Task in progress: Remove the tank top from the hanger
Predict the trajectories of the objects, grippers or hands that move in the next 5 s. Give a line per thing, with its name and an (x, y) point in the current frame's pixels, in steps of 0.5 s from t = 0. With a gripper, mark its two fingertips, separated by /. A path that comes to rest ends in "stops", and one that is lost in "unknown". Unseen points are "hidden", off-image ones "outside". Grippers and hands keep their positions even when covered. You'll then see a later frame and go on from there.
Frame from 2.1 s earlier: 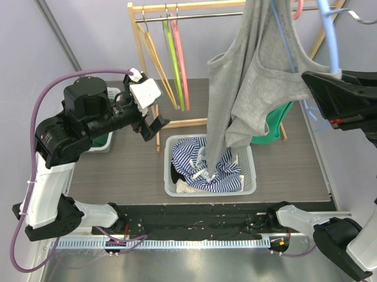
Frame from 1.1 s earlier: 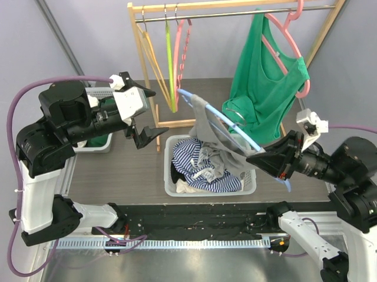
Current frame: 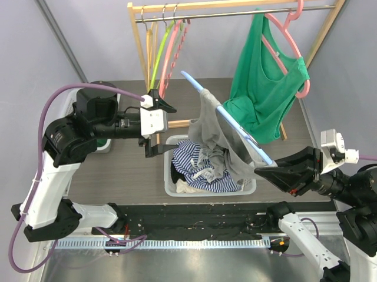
grey tank top: (219, 141) (217, 148) (215, 155) (211, 160) (206, 160) (206, 160) (208, 158) (210, 154) (209, 148) (208, 143) (207, 143)
light blue hanger: (234, 126) (229, 136) (223, 146) (219, 152) (219, 149) (218, 151) (213, 152) (211, 138) (208, 126) (205, 119) (205, 119)
orange hanger: (150, 59) (151, 59) (152, 60) (153, 60) stops
lime green hanger: (159, 59) (163, 59) (166, 60) (169, 60) (170, 60) stops
thin pink notched hanger: (174, 56) (176, 57) (179, 58) (181, 59) (182, 59) (182, 59) (183, 59) (185, 59) (186, 59) (184, 59) (182, 59)
robot's left gripper: (177, 112)/(180, 145) (165, 108)/(170, 143) (160, 109)/(166, 144) (164, 112)/(168, 146) (180, 127)/(179, 158) (185, 114)/(186, 145) (179, 136)/(179, 139) (180, 130)/(180, 133) (176, 113)/(177, 116) stops
robot's right gripper: (256, 164)/(256, 161) (243, 162)/(244, 160) (252, 177)/(253, 175) (240, 174)/(240, 171) (233, 165)/(233, 163) (234, 168)/(234, 166) (233, 162)/(233, 160) (233, 142)/(237, 134) (269, 120)/(284, 116) (236, 127)/(246, 124) (237, 118)/(240, 117)

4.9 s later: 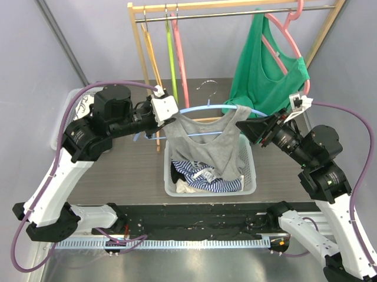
grey tank top: (207, 143) (207, 143) (210, 141) (212, 139) (213, 138) (210, 148) (208, 152) (208, 156) (208, 156) (208, 155) (212, 151)
light blue hanger: (205, 119) (205, 119) (204, 120) (202, 120) (203, 115) (208, 116) (214, 123) (212, 143) (212, 147) (222, 150) (242, 150)
robot's left gripper: (174, 115)/(175, 118) (175, 116)/(176, 118) (172, 118)/(173, 121) (171, 119)/(172, 121) (169, 110)/(170, 113) (176, 112)/(176, 115) (184, 113)/(185, 116) (184, 129)/(184, 132) (183, 127)/(183, 130) (188, 125)/(188, 128) (193, 102)/(200, 131)
robot's right gripper: (237, 121)/(242, 118) (239, 117)/(239, 117) (273, 114)/(273, 114) (282, 125)/(282, 125) (275, 132)/(275, 132) (261, 142)/(278, 138) (272, 149)/(290, 137) (253, 142)/(266, 128) (245, 162)/(251, 150) (253, 162)/(254, 160) (274, 167)/(275, 164)

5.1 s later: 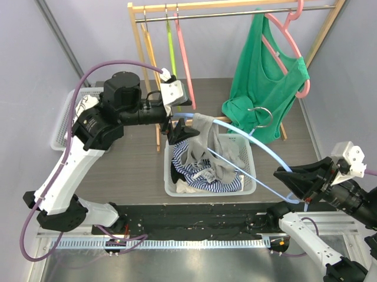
grey tank top: (212, 150) (212, 149) (211, 149) (212, 148) (219, 149) (227, 146) (233, 147) (234, 148) (231, 144) (227, 136) (222, 139)
light blue hanger: (244, 150) (246, 147) (246, 146) (248, 143) (260, 133) (272, 139) (282, 150) (282, 150) (284, 151) (287, 151) (286, 141)
lime green hanger: (173, 60) (173, 60) (172, 60) (173, 60) (173, 59) (177, 57) (181, 55) (180, 56) (178, 57) (175, 58) (174, 59)
thin pink notched hanger: (186, 59) (181, 59) (183, 59) (184, 59) (196, 55) (195, 52) (192, 52) (188, 56) (186, 57) stops
robot's left gripper: (192, 104)/(200, 131) (196, 108)/(207, 131) (198, 111)/(204, 124) (199, 109)/(206, 123) (202, 107)/(210, 127) (218, 113)/(225, 130) (224, 114)/(230, 132) (242, 118)/(248, 137) (251, 124)/(252, 128) (248, 110)/(248, 110) (228, 81)/(228, 81)
robot's right gripper: (276, 167)/(277, 165) (276, 163)/(278, 161) (274, 161)/(276, 159) (278, 155)/(281, 153) (286, 148)/(289, 147) (298, 154)/(301, 153) (313, 174)/(317, 172) (314, 174)/(318, 172) (311, 172)/(314, 171) (308, 171)/(312, 170) (338, 187)/(342, 187)

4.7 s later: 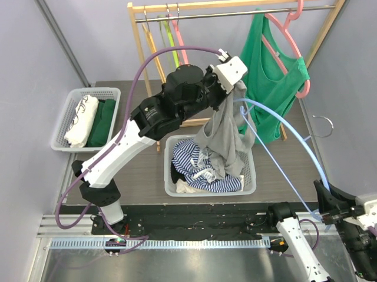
grey tank top: (226, 133) (220, 144) (214, 155) (210, 162) stops
light blue hanger: (289, 152) (284, 133) (279, 115) (273, 102) (267, 93) (260, 76) (223, 67) (212, 60) (211, 47) (210, 44) (208, 43)
robot's left gripper: (233, 84)/(233, 84) (228, 108)/(228, 108) (206, 138)/(206, 138) (193, 160)/(193, 160) (181, 160)/(188, 179) (187, 138)/(197, 160) (183, 110)/(194, 137) (169, 99)/(183, 127) (165, 94)/(181, 123) (163, 91)/(180, 120) (162, 91)/(179, 120)
robot's right gripper: (318, 177)/(322, 176) (339, 169)/(343, 169) (298, 129)/(301, 129) (299, 119)/(302, 118) (292, 109)/(295, 108) (285, 88)/(288, 87) (250, 74)/(252, 72) (240, 71)/(242, 69) (239, 64)/(242, 62) (235, 55)/(238, 53) (231, 54)/(233, 53)

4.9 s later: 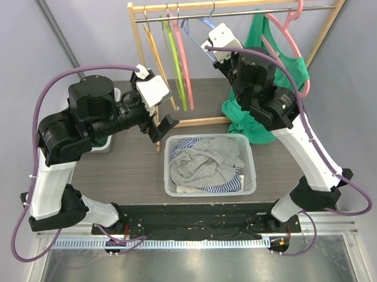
light blue hanger: (209, 42) (207, 44) (206, 46) (205, 47) (205, 49) (205, 51) (206, 53) (205, 53) (204, 53) stops
green tank top: (264, 88) (264, 88) (264, 88) (264, 88) (264, 88) (264, 88) (264, 88) (262, 88) (260, 88) (258, 89) (255, 89)
thick pink plastic hanger: (287, 48) (287, 48) (287, 48) (287, 48) (287, 48) (287, 48) (287, 48) (286, 48) (285, 48) (280, 51) (276, 52)
thin pink notched hanger: (183, 59) (186, 58) (189, 58) (191, 58) (190, 58) (190, 58) (190, 58) (189, 58) (189, 59) (187, 60) (186, 60)
robot's right gripper: (233, 53)/(236, 51) (227, 57)/(230, 55) (223, 59)/(225, 57) (231, 66)/(251, 56) (307, 39)/(339, 39) (306, 31)/(335, 34) (292, 52)/(315, 54) (291, 59)/(313, 60) (290, 64)/(293, 64) (290, 65)/(292, 65) (285, 66)/(287, 66)

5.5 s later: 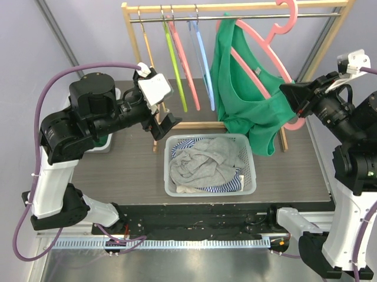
light blue hanger: (201, 56) (202, 59) (204, 62) (208, 59) (209, 55) (210, 55) (212, 55) (213, 56) (217, 56) hidden hidden
green tank top: (249, 94) (257, 95) (266, 97) (266, 96) (260, 91) (259, 88) (258, 89) (262, 103) (297, 108) (271, 102) (239, 96)
thick pink plastic hanger: (265, 63) (281, 61) (296, 59) (294, 57) (280, 52) (279, 49) (283, 53) (292, 87) (346, 69) (319, 50) (284, 31)
wooden clothes rack: (227, 71) (232, 73) (238, 76) (242, 72) (243, 69) stops
orange hanger: (151, 62) (155, 61) (158, 60) (160, 57) (162, 55) (164, 55) (167, 57) (174, 60) (167, 60) hidden hidden
lime green hanger: (175, 62) (175, 62) (174, 63) (177, 61) (178, 58) (178, 57) (180, 58) (186, 58) (190, 58) hidden hidden
thin pink notched hanger: (183, 61) (185, 62) (186, 63) (188, 59) (186, 56) (187, 57) (190, 58) (196, 58) (199, 58) hidden hidden
robot's left gripper: (166, 89)/(183, 118) (165, 89)/(182, 119) (165, 90)/(182, 119) (164, 89)/(181, 118) (163, 88)/(180, 117) (166, 87)/(182, 116) (163, 87)/(180, 115) (161, 87)/(179, 115) (161, 87)/(179, 115) (158, 89)/(175, 117) (155, 89)/(173, 116)
robot's right gripper: (285, 83)/(288, 82) (292, 103)/(294, 102) (304, 77)/(307, 77) (302, 71)/(305, 71) (285, 62)/(288, 62) (284, 64)/(287, 64) (290, 63)/(293, 63) (300, 106)/(303, 105) (371, 129)/(375, 127) (303, 77)/(306, 74) (306, 70)/(309, 66)

